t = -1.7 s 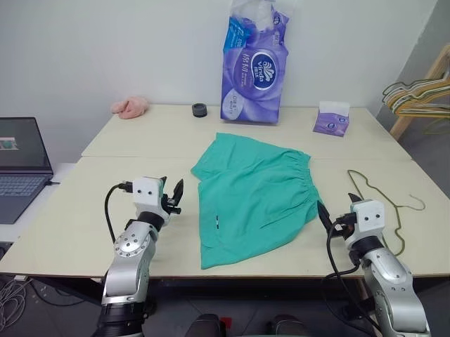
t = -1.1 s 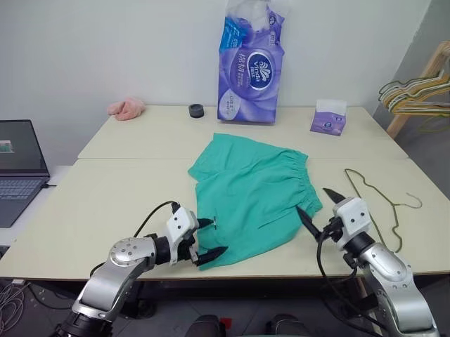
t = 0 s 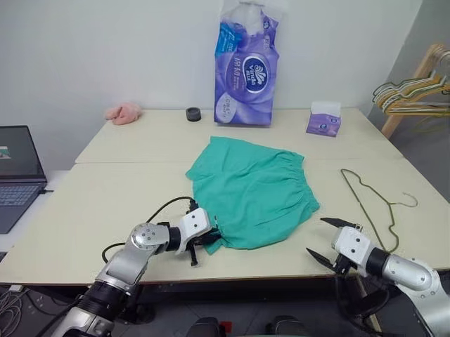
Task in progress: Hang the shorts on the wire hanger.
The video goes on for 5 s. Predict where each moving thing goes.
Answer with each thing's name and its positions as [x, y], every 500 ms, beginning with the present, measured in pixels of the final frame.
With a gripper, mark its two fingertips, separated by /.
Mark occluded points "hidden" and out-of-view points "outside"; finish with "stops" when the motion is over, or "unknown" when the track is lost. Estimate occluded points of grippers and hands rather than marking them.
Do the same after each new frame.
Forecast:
green shorts: [249, 192] [245, 185] [242, 183] [229, 197] [232, 235] [235, 242] [239, 232] [233, 233] stops
olive green wire hanger: [377, 207] [373, 205] [372, 204] [372, 204] [372, 204] [373, 204] [373, 202] [369, 199] [364, 199] [361, 199] [339, 182]
left gripper: [219, 231]/[222, 235] [211, 208]/[214, 212] [201, 207]/[203, 211] [182, 238]/[186, 243] [181, 303]/[184, 311] [190, 297]/[188, 318] [215, 247]/[217, 282] [246, 200]/[255, 233] [254, 193]/[263, 226] [251, 190]/[261, 221] [225, 157]/[241, 177]
right gripper: [306, 248]/[320, 218] [301, 222]/[306, 194] [296, 213]/[298, 204] [289, 215]/[290, 212] [307, 256]/[308, 253] [313, 267]/[308, 255] [327, 235]/[330, 208] [371, 222]/[385, 208] [375, 217]/[383, 209] [374, 217]/[377, 212] [359, 202]/[362, 198]

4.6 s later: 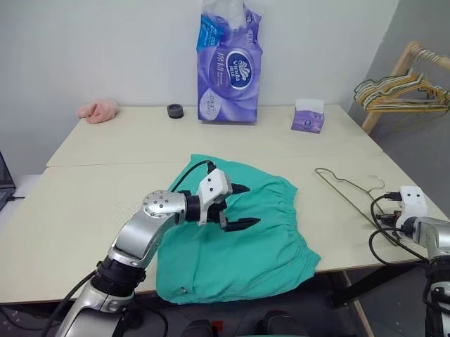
olive green wire hanger: [361, 199] [330, 178] [287, 161] [266, 169] [265, 169] [263, 168] [258, 164] [271, 199] [271, 207] [274, 207] [282, 204]
left gripper: [250, 189]/[261, 220] [224, 159]/[239, 179] [217, 173]/[226, 191] [229, 196]/[237, 217] [231, 204]/[236, 211] [232, 206]/[236, 210] [224, 196]/[226, 199] [226, 202]/[227, 206] [230, 206]/[231, 210] [230, 202]/[232, 208] [229, 173]/[235, 190]
right gripper: [374, 217]/[377, 213] [352, 194]/[355, 189] [318, 153]/[320, 149] [297, 161]/[300, 157] [295, 161]/[297, 157] [288, 168]/[296, 154] [300, 181]/[319, 154] [302, 216]/[311, 187] [299, 232]/[304, 210] [300, 226]/[303, 221] [306, 229]/[309, 225]

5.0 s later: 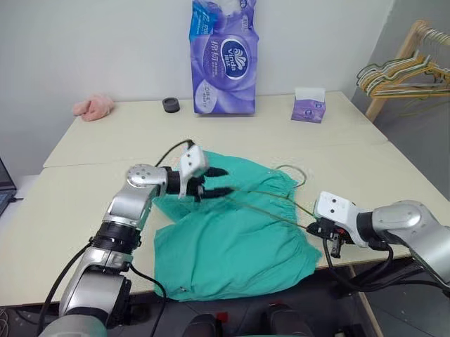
green shorts: [230, 231] [227, 232] [224, 232] [223, 232] [223, 232] [225, 231] [228, 230] [226, 231] [224, 234] [221, 238] [221, 239]
olive green wire hanger: [282, 204] [312, 208] [342, 217] [330, 214] [317, 210] [307, 200] [298, 180] [284, 186] [274, 194] [268, 201] [265, 206]
left gripper: [229, 173]/[235, 190] [226, 176]/[231, 191] [231, 192]/[233, 207] [229, 191]/[232, 207] [228, 190]/[231, 206] [226, 185]/[230, 201] [220, 159]/[229, 177] [227, 155]/[227, 182] [230, 169]/[228, 198] [231, 184]/[230, 211] [228, 200]/[232, 208]
right gripper: [306, 229]/[309, 225] [333, 242]/[336, 237] [361, 261]/[364, 254] [342, 256]/[346, 250] [324, 251]/[327, 247] [310, 236]/[313, 233] [302, 214]/[305, 211] [297, 214]/[300, 211] [294, 218]/[297, 215] [290, 222]/[293, 218] [290, 223]/[293, 218]

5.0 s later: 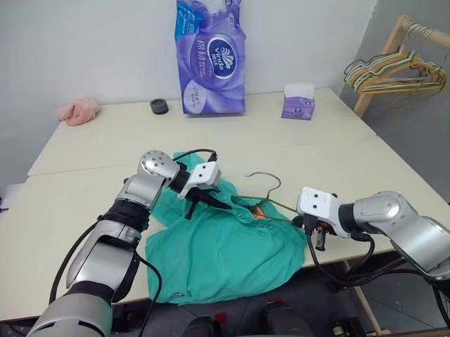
green shorts: [221, 239] [221, 239] [222, 237] [224, 237] [231, 240] [237, 242] [238, 243] [239, 243] [241, 244] [242, 244] [258, 238]
olive green wire hanger: [265, 206] [266, 212] [265, 189] [261, 183] [254, 186] [254, 194] [253, 201] [252, 207] [251, 213] [250, 219] [260, 207]
left gripper: [228, 200]/[232, 208] [229, 204]/[232, 211] [228, 191]/[231, 196] [224, 189]/[227, 193] [219, 192]/[222, 196] [216, 200]/[220, 205] [215, 208]/[218, 214] [215, 212]/[218, 217] [213, 214]/[216, 220] [212, 217]/[215, 223] [228, 207]/[230, 212]
right gripper: [290, 223]/[293, 218] [314, 234]/[315, 206] [316, 239]/[337, 221] [288, 246]/[306, 237] [302, 236]/[309, 232] [309, 233]/[313, 230] [310, 236]/[314, 233] [312, 241]/[316, 238] [315, 245]/[319, 242] [318, 248]/[322, 245] [312, 224]/[315, 220]

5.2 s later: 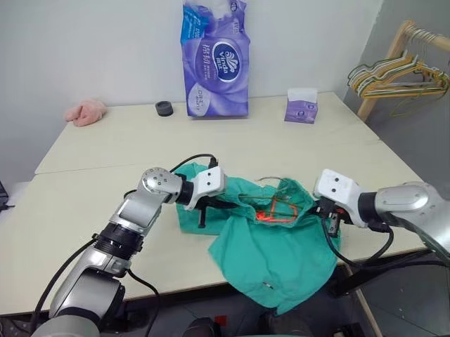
green shorts: [266, 235] [267, 235] [268, 235] [266, 235] [261, 233] [263, 234] [266, 237] [270, 239] [272, 234] [274, 228] [310, 224]
olive green wire hanger: [266, 200] [271, 202] [272, 204] [270, 204] [268, 199] [278, 199] [282, 204] [287, 209] [299, 198] [311, 186] hidden
left gripper: [236, 202]/[238, 206] [236, 202]/[239, 206] [237, 203]/[239, 207] [235, 200]/[238, 205] [224, 185]/[229, 196] [219, 176]/[226, 196] [216, 180]/[219, 194] [214, 183]/[212, 192] [216, 170]/[220, 184] [218, 158]/[228, 175] [267, 149]/[278, 172]
right gripper: [309, 212]/[311, 207] [319, 228]/[322, 205] [308, 235]/[313, 209] [295, 234]/[301, 213] [299, 225]/[303, 218] [307, 230]/[311, 224] [315, 237]/[319, 231] [322, 244]/[326, 238] [323, 239]/[327, 234] [323, 234]/[328, 230] outside

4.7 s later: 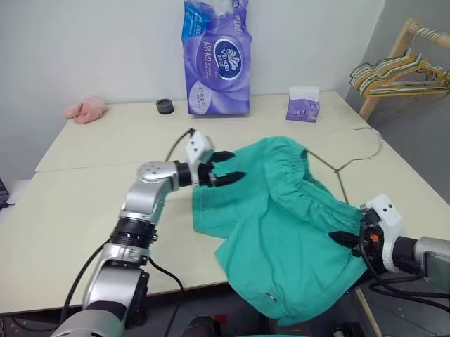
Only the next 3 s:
green shorts: [278, 226] [331, 222] [383, 218] [429, 216] [434, 217] [437, 218] [433, 215]
left gripper: [236, 154]/[247, 173] [288, 145]/[299, 171] [340, 135]/[351, 168] [394, 121]/[406, 163] [402, 112]/[413, 153] [406, 105]/[417, 145] [372, 108]/[381, 143]

